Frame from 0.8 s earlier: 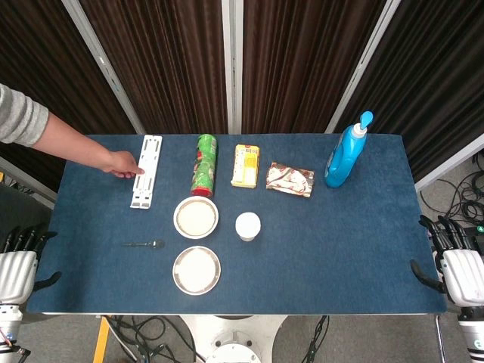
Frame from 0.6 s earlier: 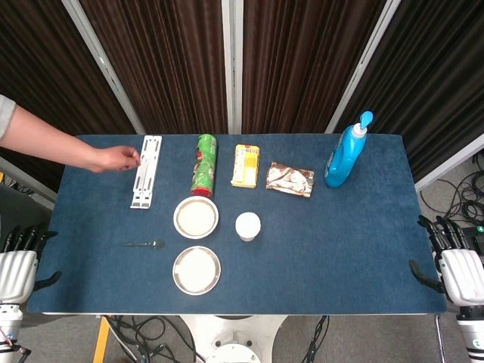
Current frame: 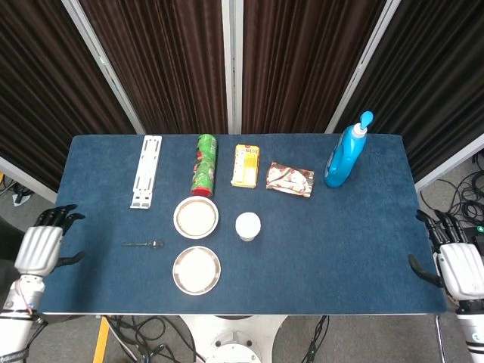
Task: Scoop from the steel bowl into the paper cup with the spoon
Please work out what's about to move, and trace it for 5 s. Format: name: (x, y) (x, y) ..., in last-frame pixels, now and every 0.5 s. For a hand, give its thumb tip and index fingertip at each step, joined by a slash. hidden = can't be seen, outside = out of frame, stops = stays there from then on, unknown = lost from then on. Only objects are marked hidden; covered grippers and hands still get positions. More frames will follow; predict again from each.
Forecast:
clear plastic spoon: (145, 244) (145, 244) (145, 244) (145, 244) (145, 244) (145, 244) (144, 238) (154, 218) (172, 209) (181, 212) (183, 214)
left robot hand: (84, 253)/(85, 217) (129, 245)/(132, 224) (138, 249)/(139, 234) (140, 249)/(141, 240) (137, 248)/(139, 241) (136, 247)/(138, 240) (136, 240)/(138, 233) (145, 219)/(148, 211) (164, 209)/(169, 200) (174, 211)/(180, 202) (177, 213)/(183, 204)
right robot hand: (410, 256)/(417, 212) (410, 254)/(416, 211) (411, 255)/(418, 212) (411, 257)/(418, 213) (411, 257)/(418, 213) (412, 257)/(419, 213) (413, 257)/(421, 213) (415, 257)/(423, 213) (417, 257)/(425, 214) (418, 258)/(427, 214) (420, 259)/(429, 215)

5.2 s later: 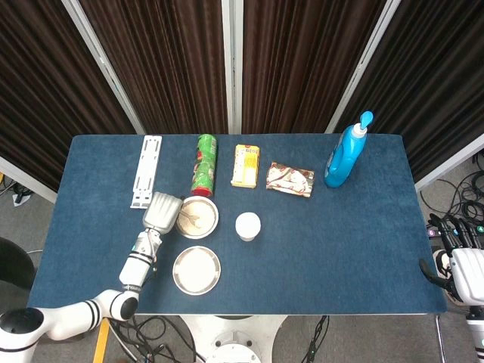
clear plastic spoon: (184, 215) (177, 209) (204, 204) (235, 213) (239, 216) (240, 217) (239, 219) (224, 226) (192, 262) (192, 268) (191, 269)
left robot hand: (177, 213)/(183, 204) (167, 210)/(169, 201) (194, 204)/(197, 194) (228, 209)/(234, 200) (233, 211)/(242, 201) (236, 212)/(245, 203) (236, 214)/(245, 206) (216, 222)/(222, 210) (184, 256)/(193, 247) (181, 272)/(196, 249) (122, 230)/(123, 198)

